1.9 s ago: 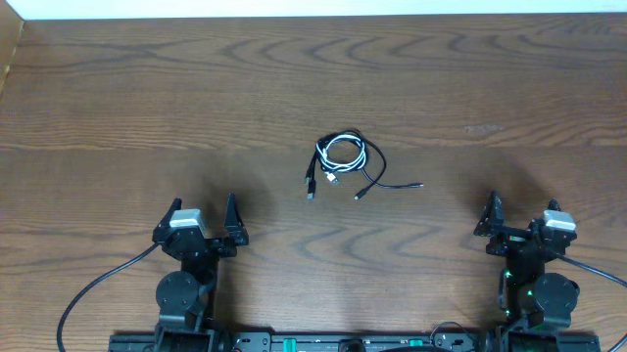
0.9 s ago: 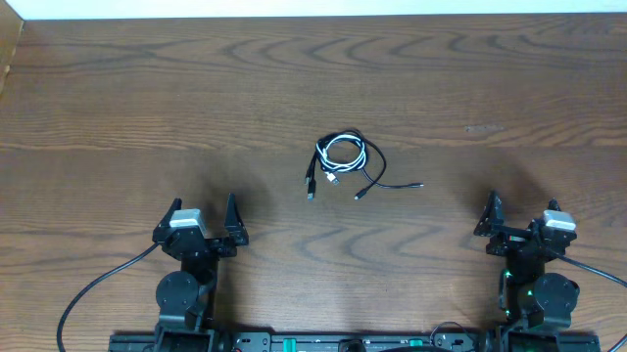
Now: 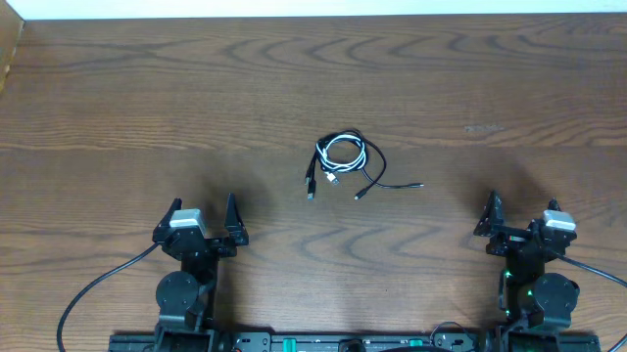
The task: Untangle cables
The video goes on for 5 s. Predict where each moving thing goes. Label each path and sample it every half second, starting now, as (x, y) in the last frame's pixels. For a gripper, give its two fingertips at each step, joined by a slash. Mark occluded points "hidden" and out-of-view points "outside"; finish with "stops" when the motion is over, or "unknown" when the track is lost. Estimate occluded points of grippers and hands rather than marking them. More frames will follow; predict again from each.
robot's right gripper: (494, 192)/(548, 201) (494, 192)/(548, 201) (494, 192)/(548, 201) (494, 192)/(548, 201) (494, 192)/(548, 201) (494, 192)/(548, 201) (494, 192)/(548, 201) (479, 193)/(532, 197) stops

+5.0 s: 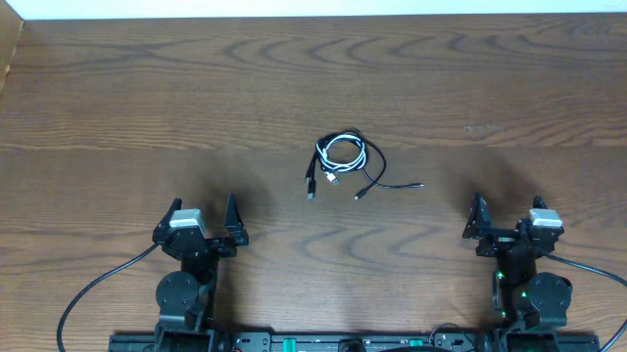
robot's left gripper: (181, 200)/(231, 196) (181, 200)/(231, 196) (180, 193)/(233, 194) (181, 194)/(234, 198) (209, 172)/(260, 173) (224, 162)/(273, 156) (232, 159)/(278, 148) (261, 166)/(263, 165) (266, 173)/(271, 171) (283, 179)/(293, 177) (287, 180)/(297, 178)
robot's right gripper: (478, 193)/(532, 197) (478, 193)/(531, 197) (470, 195)/(522, 195) (463, 197)/(519, 183) (480, 186)/(544, 165) (454, 140)/(505, 126) (422, 141)/(458, 143) (426, 149)/(426, 149) (394, 156)/(406, 157) (361, 153)/(378, 154) (360, 164)/(361, 165)

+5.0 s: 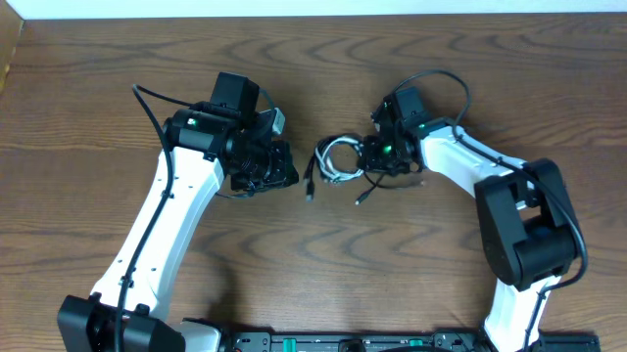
white coiled cable: (341, 160) (336, 184) (332, 199) (324, 203) (312, 207) (307, 209) (306, 208) (306, 206) (306, 207) (306, 204) (319, 202)
black USB cable: (344, 165) (340, 188) (335, 204) (329, 209) (318, 213) (312, 215) (309, 213) (310, 211) (310, 211) (310, 208) (322, 207)
thin black cable: (357, 164) (352, 186) (348, 200) (340, 205) (329, 208) (324, 210) (320, 209) (321, 207) (321, 207) (322, 205) (335, 203)
robot's left gripper: (287, 180)/(297, 178) (267, 178)/(282, 174) (272, 192)/(290, 187) (281, 203)/(298, 199) (281, 200)/(298, 197) (267, 220)/(284, 217) (279, 215)/(280, 215) (280, 212)/(282, 211) (280, 210)/(282, 210) (284, 207)/(286, 207) (296, 205)/(298, 204)
robot's right gripper: (360, 164)/(361, 165) (359, 188)/(359, 188) (355, 199)/(355, 199) (347, 202)/(347, 202) (328, 203)/(329, 203) (325, 204)/(328, 204) (323, 203)/(330, 202) (325, 199)/(326, 199) (332, 196)/(338, 195) (332, 202)/(340, 202) (339, 197)/(347, 198)

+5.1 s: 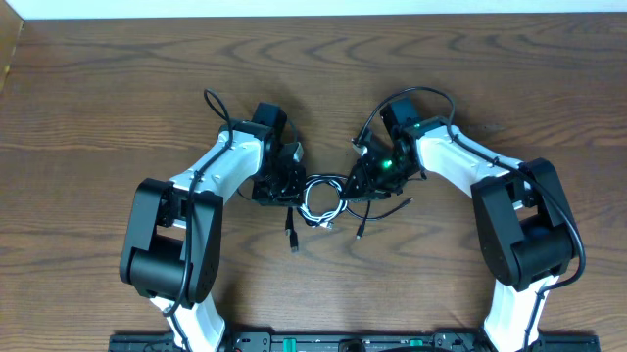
white coiled cable: (323, 201) (315, 203) (312, 203) (312, 203) (311, 203) (315, 201) (318, 203) (321, 205) stops
robot's left gripper: (299, 204)/(301, 204) (302, 203)/(304, 203) (299, 216)/(300, 216) (276, 200)/(286, 198) (281, 200)/(292, 197) (285, 205)/(291, 203) stops
robot's right gripper: (341, 196)/(349, 198) (332, 200)/(338, 201) (340, 192)/(347, 195) (328, 202)/(335, 204) (314, 202)/(323, 203) (322, 197)/(322, 197) (323, 179)/(323, 179) (356, 192)/(356, 192) (367, 185)/(373, 186) (340, 180)/(351, 179) (311, 201)/(323, 198)

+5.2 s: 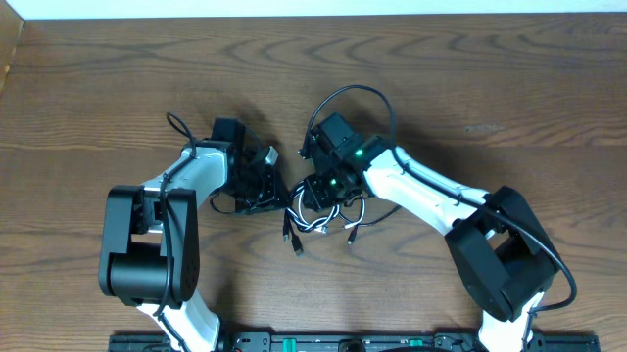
white coiled cable: (324, 206) (325, 211) stops
black USB cable: (317, 213) (319, 218) (320, 221) (320, 222) (320, 223) (320, 223) (320, 223) (320, 223) (321, 225) (322, 226) (321, 217)
thin black cable: (333, 209) (334, 214) (335, 217) stops
robot's left gripper: (287, 205)/(288, 205) (290, 214)/(291, 214) (290, 214)/(292, 214) (290, 214)/(292, 214) (291, 214)/(292, 214) (292, 216)/(293, 215) (292, 216)/(293, 215) (292, 216)/(293, 215) (292, 216)/(293, 215) (296, 219)/(297, 218) (298, 199)/(299, 199)
robot's right gripper: (305, 203)/(317, 199) (302, 203)/(315, 199) (303, 202)/(314, 198) (300, 206)/(309, 203) (301, 209)/(311, 206) (303, 208)/(312, 206) (302, 214)/(309, 212) (308, 210)/(308, 210) (319, 171)/(324, 171) (370, 182)/(389, 182) (397, 173)/(421, 173)

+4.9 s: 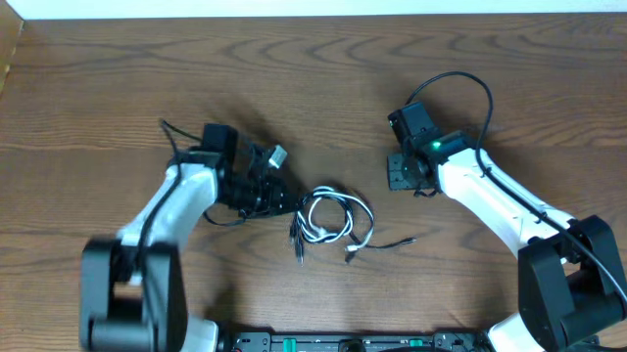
white coiled cable: (331, 217) (311, 203) (307, 203) (307, 204) (305, 205) (302, 203) (305, 201) (308, 200) (311, 201) (314, 206) (315, 206)
black USB cable: (323, 221) (310, 202) (306, 202) (306, 203) (304, 204) (302, 202) (308, 199) (311, 198) (315, 199) (317, 203) (318, 203)
thin black cable: (341, 222) (321, 210) (317, 213) (315, 214) (314, 214) (315, 210) (322, 205) (324, 202) (326, 203) (328, 208) (327, 208)
robot's left gripper: (299, 205)/(300, 205) (295, 186)/(296, 186) (294, 186)/(295, 186) (294, 186)/(295, 186) (296, 189)/(297, 189) (287, 176)/(288, 175) (293, 170)/(294, 169) (298, 168)/(298, 167) (301, 165)/(301, 164) (286, 175)/(300, 153) (278, 189)/(299, 170)
robot's right gripper: (394, 175)/(418, 174) (399, 172)/(423, 172) (369, 176)/(403, 171) (334, 198)/(349, 182) (329, 194)/(340, 175) (333, 195)/(331, 178) (307, 222)/(305, 206) (293, 236)/(293, 217) (289, 217)/(290, 214) (291, 212)/(291, 212) (290, 218)/(290, 218)

